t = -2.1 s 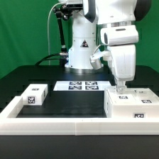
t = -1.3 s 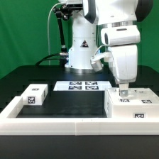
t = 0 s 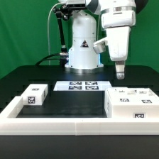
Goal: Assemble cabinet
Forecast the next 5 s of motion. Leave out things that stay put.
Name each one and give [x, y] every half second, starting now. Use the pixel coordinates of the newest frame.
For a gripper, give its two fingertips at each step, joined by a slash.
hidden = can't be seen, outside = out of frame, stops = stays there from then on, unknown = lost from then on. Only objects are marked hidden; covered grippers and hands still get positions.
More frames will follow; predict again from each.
gripper: [121, 79]/[121, 75] [120, 77]/[123, 73] [117, 76]/[133, 73] [118, 76]/[137, 73] [119, 76]/[139, 73] [113, 80]/[137, 76] [110, 83]/[138, 79] [111, 84]/[139, 81] [113, 87]/[140, 85] [116, 88]/[143, 86] [108, 95]/[134, 93]

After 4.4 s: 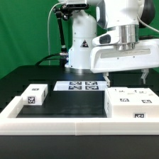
gripper: [113, 87]/[140, 85] [108, 94]/[135, 93] [110, 95]/[137, 93] [110, 101]/[137, 99] [106, 102]/[133, 101] [108, 102]/[135, 101] [115, 102]/[132, 101] [124, 101]/[126, 101] [125, 101]/[125, 101] [125, 101]/[125, 101] [118, 102]/[132, 101]

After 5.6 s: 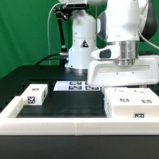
white cabinet body: [134, 103] [134, 103] [134, 103] [133, 103] [131, 103] [131, 102] [133, 99] [134, 98] [135, 95] [135, 93] [135, 92]
white cabinet door: [123, 96] [123, 96] [123, 96] [123, 96] [120, 95] [121, 95] [122, 91] [123, 90] [124, 88] [124, 87] [124, 86]
gripper: [110, 103]/[137, 101] [108, 103]/[136, 102] [109, 104]/[136, 102] [118, 103]/[131, 103] [123, 104]/[124, 104] [124, 103]/[124, 103] [129, 88]/[129, 88] [126, 91]/[126, 91] [129, 79]/[129, 79] [128, 79]/[128, 79] [128, 67]/[128, 67]

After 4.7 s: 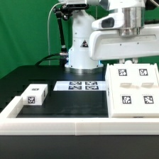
white cabinet body: [135, 93] [135, 91] [136, 92] [137, 95] [138, 96] stops
white cabinet door: [124, 86] [124, 86] [125, 87] [127, 94] [128, 99] stops
gripper: [128, 77]/[128, 77] [129, 67]/[129, 67] [130, 65]/[130, 65] [134, 61]/[134, 61] [130, 62]/[138, 61] [119, 63]/[149, 60] [100, 66]/[130, 64] [54, 71]/[83, 69] [55, 71]/[84, 69] [38, 76]/[66, 74] [25, 82]/[52, 81]

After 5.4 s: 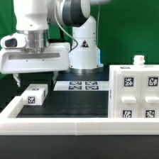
white cabinet top block: [35, 94] [35, 94] [35, 95] [37, 95] [46, 85] [72, 62] [99, 43] [112, 39] [122, 42] [137, 44] [143, 50]
gripper: [22, 87]/[48, 85] [21, 91]/[48, 89] [22, 93]/[47, 91] [25, 92]/[43, 91] [34, 83]/[52, 81] [59, 58]/[79, 56] [92, 35]/[114, 35] [98, 36]/[123, 36] [100, 37]/[124, 38] [120, 39]/[145, 39] [127, 46]/[152, 46]

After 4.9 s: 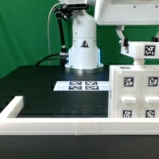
white cabinet top block: [143, 50] [145, 50] [146, 50] [146, 50] [145, 50] [145, 50] [144, 51] [144, 52] [143, 54] [143, 56] [143, 56]
gripper: [127, 46]/[152, 46] [129, 46]/[154, 46] [129, 46]/[154, 46] [129, 46]/[154, 46] [128, 47]/[152, 46] [128, 47]/[153, 46] [127, 46]/[152, 46] [127, 48]/[153, 47] [126, 52]/[151, 51] [126, 52]/[152, 51] [121, 53]/[157, 51]

